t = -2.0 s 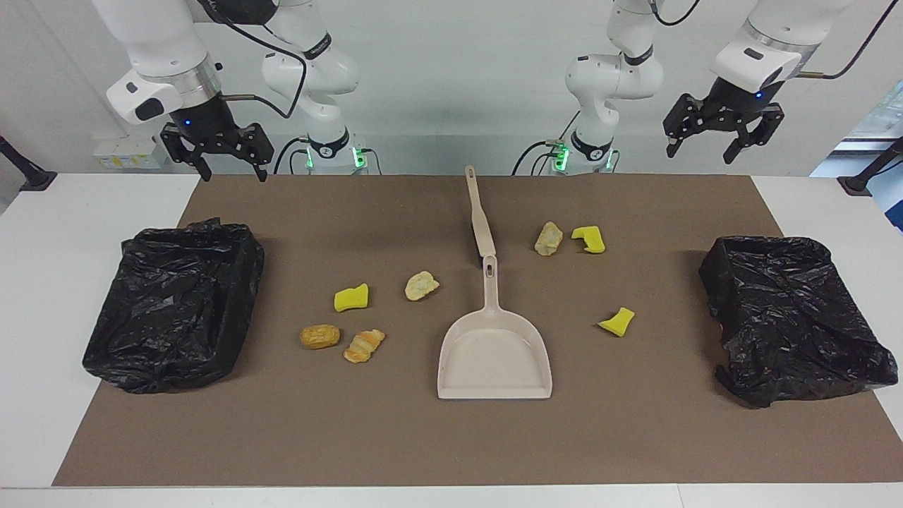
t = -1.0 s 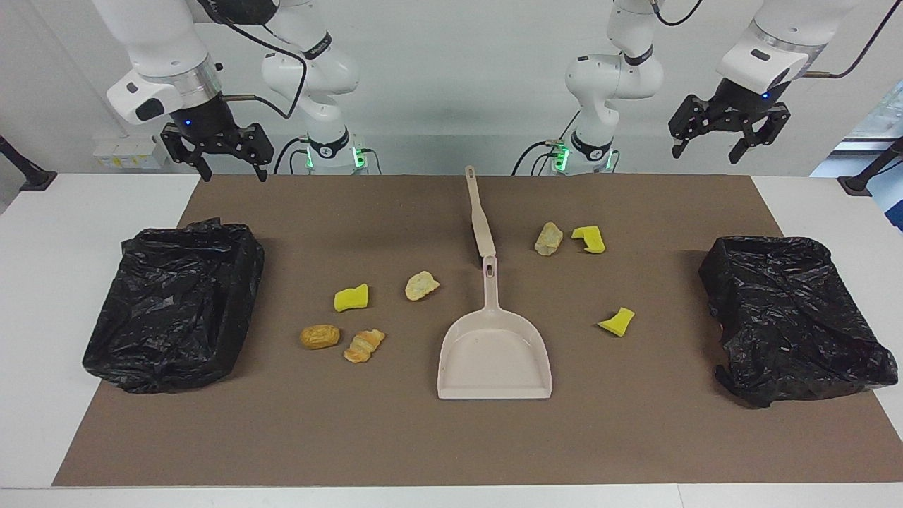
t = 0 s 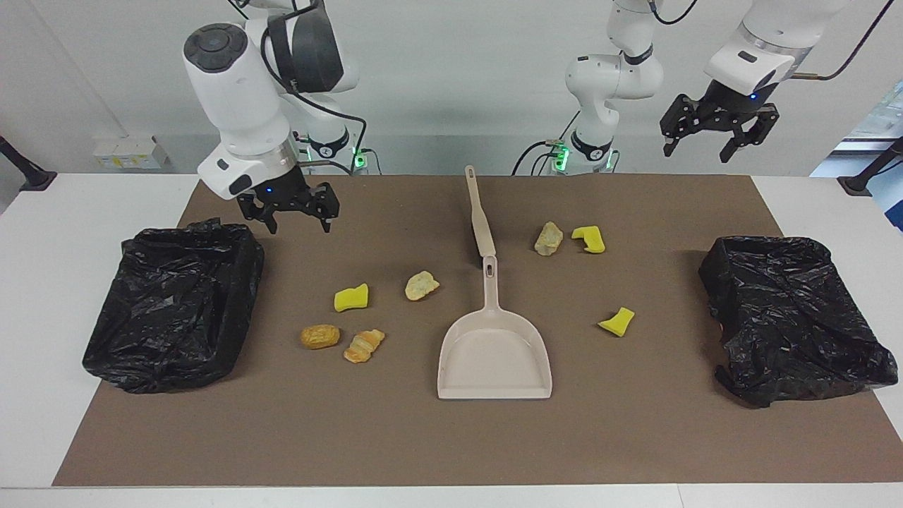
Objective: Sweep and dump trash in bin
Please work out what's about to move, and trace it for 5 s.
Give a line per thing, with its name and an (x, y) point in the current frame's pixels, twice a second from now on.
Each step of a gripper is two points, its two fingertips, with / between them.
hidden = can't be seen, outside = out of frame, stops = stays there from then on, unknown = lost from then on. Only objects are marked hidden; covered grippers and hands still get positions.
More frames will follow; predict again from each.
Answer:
beige dustpan: (494, 346) (494, 346) (494, 346) (494, 346) (494, 346) (494, 346) (494, 347) (494, 348) (500, 350) (498, 338) (478, 295)
beige hand brush: (480, 217) (480, 217) (480, 217) hidden hidden hidden hidden (508, 217) (519, 224) (562, 238) (637, 258)
robot's left gripper: (671, 153)/(723, 158) (610, 156)/(659, 162) (530, 173)/(571, 177) (481, 183)/(517, 186) (460, 196)/(493, 196) (468, 200)/(484, 200) (481, 200)/(490, 199) (495, 196)/(504, 194) (508, 200)/(517, 198) (540, 203)/(549, 201) (623, 228)/(633, 226)
robot's right gripper: (275, 229)/(324, 228) (357, 265)/(402, 266) (425, 281)/(467, 285) (444, 287)/(484, 289) (449, 274)/(489, 275) (464, 277)/(497, 276) (479, 281)/(499, 280) (473, 286)/(497, 285) (472, 292)/(485, 290) (451, 287)/(464, 281) (418, 253)/(427, 243)

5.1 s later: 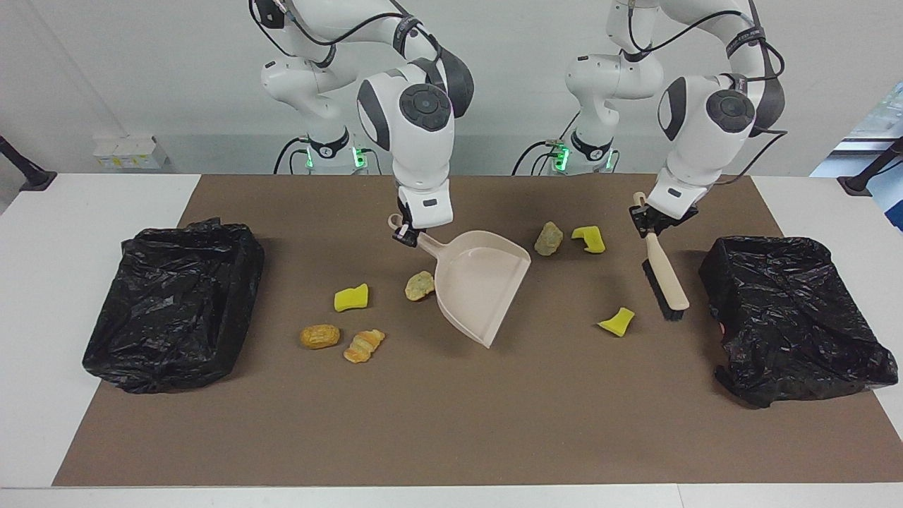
beige dustpan: (473, 278) (462, 247) (463, 240) (469, 245) (471, 247) stops
beige hand brush: (660, 264) (660, 291) (648, 297) (598, 284) (559, 267) (540, 252) (522, 232) (545, 219) (591, 217) (608, 214) (580, 219)
yellow sponge piece: (617, 322) (617, 322) (617, 322) (578, 311) (537, 288) (517, 276) (496, 269) (511, 276) (513, 277) (515, 276) (521, 275)
robot's left gripper: (643, 235)/(654, 234) (650, 262)/(661, 262) (638, 268)/(648, 268) (592, 258)/(602, 260) (562, 237)/(572, 240) (537, 221)/(546, 224) (520, 202)/(530, 205) (537, 185)/(547, 186) (581, 191)/(590, 187) (588, 186)/(596, 182) (557, 193)/(565, 190)

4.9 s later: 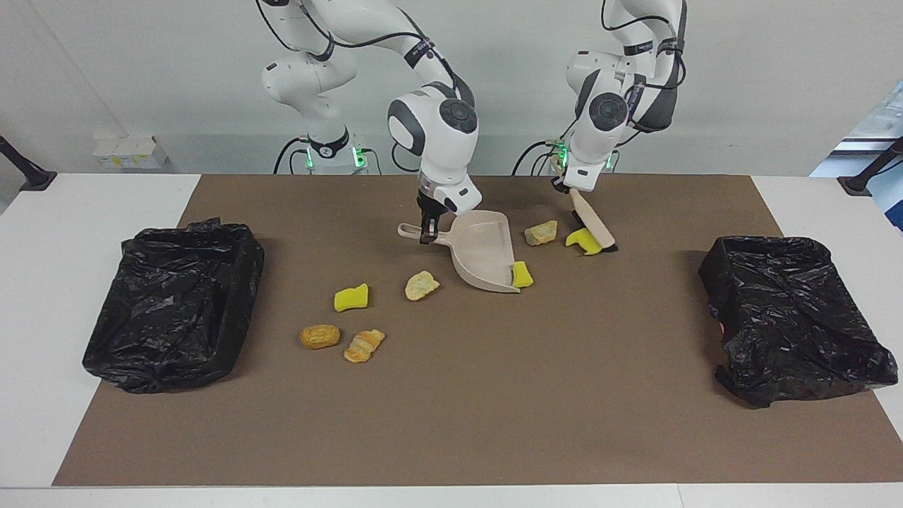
beige dustpan: (476, 250) (477, 250) (478, 251) (478, 252) (476, 258) (458, 260) (406, 258) (354, 257) (273, 253) (190, 256) (120, 263)
beige hand brush: (590, 217) (539, 226) (501, 230) (513, 230) (536, 233) (539, 231) (540, 222) (540, 212) (506, 197) (485, 190) (479, 190)
yellow sponge piece: (521, 275) (521, 274) (493, 274) (491, 276) (490, 282) (470, 285) (417, 288) (362, 290) (276, 285) (187, 287) (118, 299)
notched yellow sponge piece: (583, 241) (529, 251) (484, 255) (487, 256) (496, 261) (481, 262) (430, 262) (379, 261) (296, 256) (215, 259) (149, 271)
pale bread chunk: (540, 233) (515, 228) (486, 229) (488, 232) (496, 237) (485, 238) (438, 236) (390, 234) (312, 229) (235, 233) (174, 245)
robot's left gripper: (566, 192)/(573, 188) (520, 201)/(528, 199) (490, 201)/(499, 201) (503, 201)/(512, 201) (523, 203)/(532, 202) (527, 200)/(536, 200) (537, 190)/(547, 189) (529, 181)/(539, 181) (491, 170)/(500, 169) (473, 166)/(482, 166) (468, 168)/(476, 167)
robot's right gripper: (424, 243)/(424, 233) (425, 245)/(425, 235) (425, 246)/(425, 236) (425, 247)/(425, 237) (420, 250)/(421, 240) (399, 248)/(402, 237) (356, 250)/(359, 238) (284, 252)/(288, 239) (197, 246)/(203, 233) (107, 237)/(115, 225) (23, 235)/(33, 223)

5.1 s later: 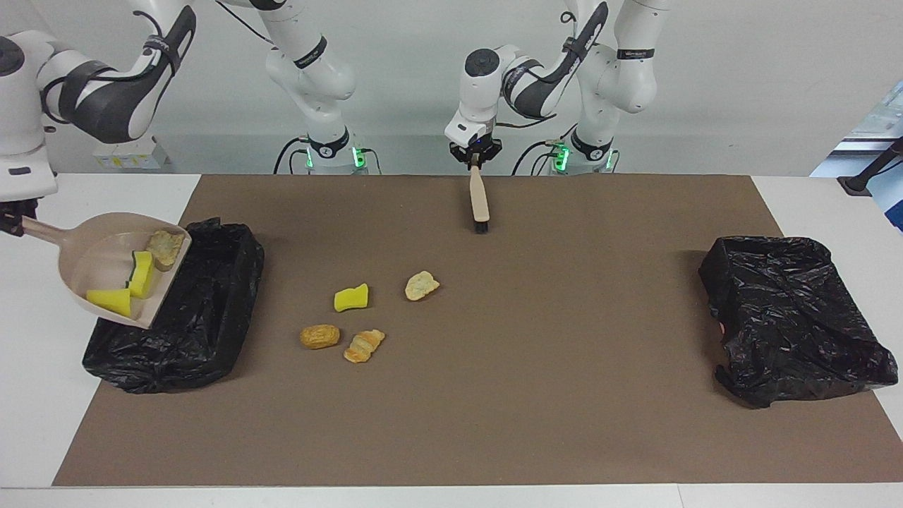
beige dustpan: (111, 264) (89, 267) (88, 269) (82, 265) (75, 257) (95, 253) (138, 254) (184, 263) (235, 281) (311, 304) (393, 327)
yellow sponge piece: (110, 301) (92, 308) (89, 309) (95, 306) (119, 313) (146, 332) (147, 340) stops
notched yellow sponge piece: (141, 272) (120, 279) (120, 281) (121, 278) (142, 289) (172, 309) stops
pale bread chunk: (167, 247) (185, 277) (186, 277) (186, 277) (186, 277) (186, 277) (186, 277) hidden hidden (186, 277) (186, 277)
robot's left gripper: (468, 168)/(476, 168) (468, 170)/(476, 169) (461, 169)/(487, 168) (486, 203)/(522, 201) (565, 219)/(608, 219) (625, 188)/(674, 189) (677, 158)/(730, 159) (692, 163)/(745, 166) (698, 157)/(752, 162) stops
robot's right gripper: (15, 233)/(26, 221) outside/(3, 214) outside/(5, 205) outside outside outside/(4, 183) (45, 205)/(58, 193) (106, 210)/(122, 201) (188, 218)/(205, 212) (277, 234)/(293, 230) (375, 256)/(389, 254)

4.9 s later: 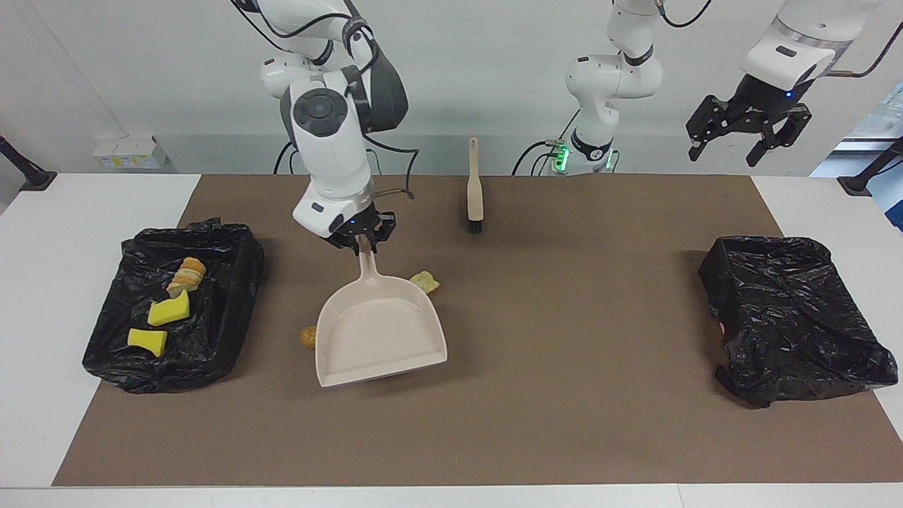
beige dustpan: (378, 323) (455, 345) (476, 364) stops
beige hand brush: (474, 189) hidden hidden hidden hidden (474, 189) (474, 189) (474, 189) (473, 189) (470, 192) (440, 206)
robot's left gripper: (697, 157)/(750, 161) (697, 156)/(750, 161) (697, 156)/(750, 160) (697, 156)/(750, 160) (696, 156)/(750, 160) (694, 153)/(747, 157) (667, 177)/(720, 183) (582, 235)/(630, 240) (508, 277)/(553, 280) (476, 292)/(518, 295) (462, 311)/(502, 313)
robot's right gripper: (358, 253)/(372, 250) (443, 275)/(457, 275) (467, 302)/(480, 302) (461, 293)/(499, 292) (451, 244)/(491, 243) (458, 193)/(495, 191) (456, 172)/(489, 172) (457, 163)/(488, 164) (467, 161)/(481, 162) (469, 166)/(477, 166) (445, 175)/(454, 176)

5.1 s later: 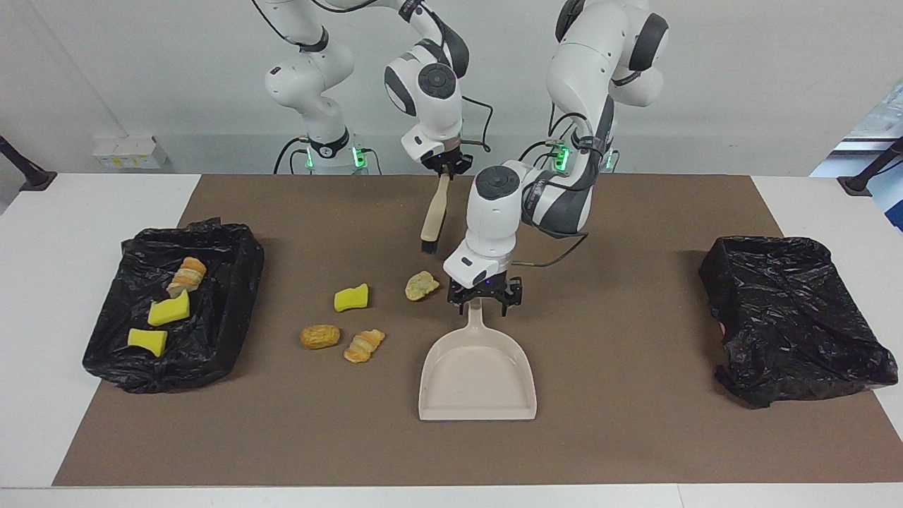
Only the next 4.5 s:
beige dustpan: (477, 365) (483, 368) (488, 361) (497, 333) (495, 320) (494, 308) (499, 298) (492, 288) stops
beige hand brush: (436, 207) (383, 232) (336, 257) (295, 290) (299, 309) (334, 306) (346, 304) (386, 297) (442, 280) (432, 270)
yellow sponge piece: (351, 298) (351, 298) (351, 298) (351, 298) (351, 298) (355, 296) (366, 292) (396, 280) (416, 271) (416, 271)
pale bread chunk: (420, 285) (420, 285) (420, 285) (420, 285) (420, 285) (420, 285) (420, 285) (422, 284) (457, 268) (461, 267)
golden oval bread roll: (320, 336) (320, 336) (320, 336) (322, 336) (328, 335) (362, 324) (372, 322) (413, 315) (495, 293) (504, 283)
striped croissant piece: (364, 346) (364, 346) (364, 346) (364, 346) (364, 346) (370, 346) (378, 346) (414, 344) (457, 341) (454, 335)
robot's left gripper: (463, 312)/(502, 314) (475, 319)/(488, 319) (484, 315)/(498, 316) (509, 282)/(522, 286) (516, 275)/(528, 282) (523, 268)/(532, 276) (536, 266)/(543, 275) (529, 257)/(535, 267) stops
robot's right gripper: (441, 177)/(450, 178) (392, 199)/(401, 201) (342, 220)/(352, 222) (279, 259)/(290, 259) (288, 273)/(299, 273) (323, 271)/(334, 270) (334, 269)/(344, 268) (381, 263)/(391, 262) (437, 246)/(447, 244) (432, 233)/(442, 232)

